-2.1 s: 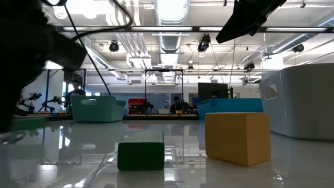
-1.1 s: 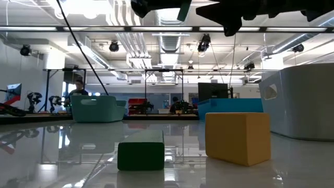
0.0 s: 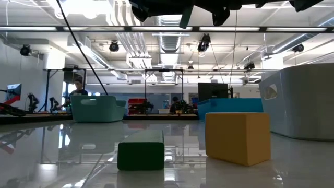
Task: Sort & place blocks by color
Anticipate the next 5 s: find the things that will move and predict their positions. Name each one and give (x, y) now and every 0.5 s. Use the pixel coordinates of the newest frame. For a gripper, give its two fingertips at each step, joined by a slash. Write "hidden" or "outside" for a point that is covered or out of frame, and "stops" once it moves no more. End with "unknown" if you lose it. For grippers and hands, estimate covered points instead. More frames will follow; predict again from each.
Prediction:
thin green block: (187, 13) (222, 30) hidden hidden hidden hidden hidden hidden hidden hidden hidden
yellow cube: (237, 138) (237, 138) (237, 138) (237, 138) (237, 138) (237, 138) (237, 138) (237, 138) (237, 138) (236, 138) (224, 113)
robot's left gripper: (187, 11)/(190, 5) (185, 16)/(187, 12) (171, 22)/(172, 22) (160, 37)/(161, 37) (159, 38)/(161, 37) (157, 39)/(160, 35) (158, 28)/(161, 20) (158, 26)/(160, 18) stops
robot's right gripper: outside (210, 15)/(208, 21) (290, 43)/(286, 50) (331, 82)/(326, 88) (329, 79)/(319, 90) (255, 37)/(248, 50) (219, 26)/(207, 39) (227, 53)/(198, 64) (278, 99)/(216, 108) (257, 118)/(214, 123) (240, 107)/(219, 110)

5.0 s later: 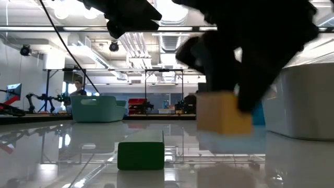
yellow cube: (224, 113) (193, 49) (189, 10) (185, 4) (184, 1) (182, 1) (182, 1) (183, 1) (183, 1) (180, 7) (149, 52)
robot's left gripper: (158, 26)/(160, 18) (158, 24)/(160, 17) outside outside outside outside outside outside outside outside (149, 54)/(153, 54)
robot's right gripper: (240, 107)/(219, 110) (198, 50)/(192, 53) (189, 1)/(188, 9) (185, 0)/(185, 8) outside/(183, 1) outside outside/(183, 2) outside/(183, 3) outside/(186, 7) outside/(192, 12) (216, 8)/(214, 22)

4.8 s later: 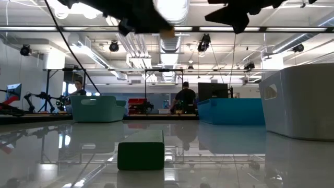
yellow cube: (167, 31) (122, 83) (111, 94) hidden hidden hidden hidden hidden hidden hidden hidden
robot's left gripper: (166, 30)/(170, 27) (120, 79)/(125, 80) (109, 91)/(114, 92) (110, 96)/(116, 97) (113, 94)/(120, 95) (123, 74)/(129, 71) (81, 73)/(86, 64) outside outside outside (47, 57)/(47, 56)
robot's right gripper: (207, 3)/(205, 18) (218, 10)/(216, 23) (218, 11)/(216, 24) (219, 13)/(216, 26) (219, 13)/(217, 26) (219, 14)/(217, 26) (220, 16)/(217, 28) (221, 20)/(218, 32) (222, 21)/(219, 33) (222, 21)/(219, 33) (218, 11)/(214, 24)

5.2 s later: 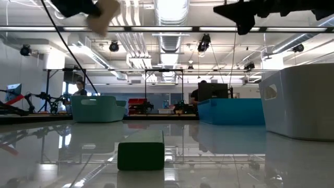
plain wooden block: (103, 16) hidden hidden (219, 7) (224, 8) (224, 9) (223, 12) (225, 29) (225, 57) (222, 79) hidden
robot's left gripper: (102, 19)/(101, 17) outside outside outside (221, 2)/(222, 0) (220, 4)/(221, 2) (213, 15)/(219, 8) (176, 31)/(180, 26) (162, 30)/(166, 24) (160, 24)/(163, 17) (157, 15)/(160, 7)
robot's right gripper: outside/(214, 10) outside outside outside outside/(214, 5) outside outside (219, 26)/(219, 28) (216, 54)/(218, 55) (219, 90)/(222, 91) (211, 104)/(214, 104)

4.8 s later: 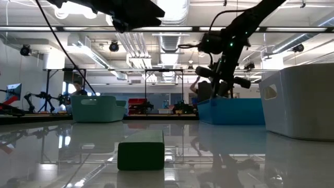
green rectangular block: (141, 150) (141, 150) (141, 150) (141, 150) (141, 150) (141, 150) (141, 150) (141, 151) (140, 151) (136, 139) (130, 118)
robot's left gripper: (160, 21)/(163, 14) (157, 13)/(160, 5) (153, 26)/(156, 18) (150, 31)/(153, 21) (152, 10)/outside outside outside stops
robot's right gripper: (214, 98)/(216, 99) (210, 110)/(214, 111) (203, 91)/(211, 94) (190, 47)/(196, 54) (184, 36)/(182, 45) (177, 15)/(156, 28) (167, 103)/(135, 101) (173, 139)/(131, 126) (174, 160)/(131, 151) (165, 159)/(141, 154) (154, 123)/(139, 121)

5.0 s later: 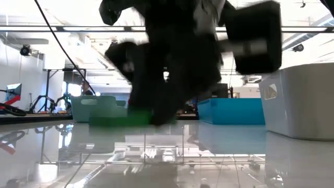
green rectangular block: (130, 118) (167, 9) (240, 3) hidden hidden hidden hidden hidden hidden hidden hidden
robot's left gripper: outside outside outside outside outside (91, 74)/(99, 61) outside outside outside outside (41, 76)/(42, 76)
robot's right gripper: (154, 123)/(139, 121) (175, 12)/(167, 18) outside/(234, 8) (321, 67)/(321, 71) outside (278, 26)/(276, 38) (261, 8)/(259, 19) (264, 17)/(262, 26) stops

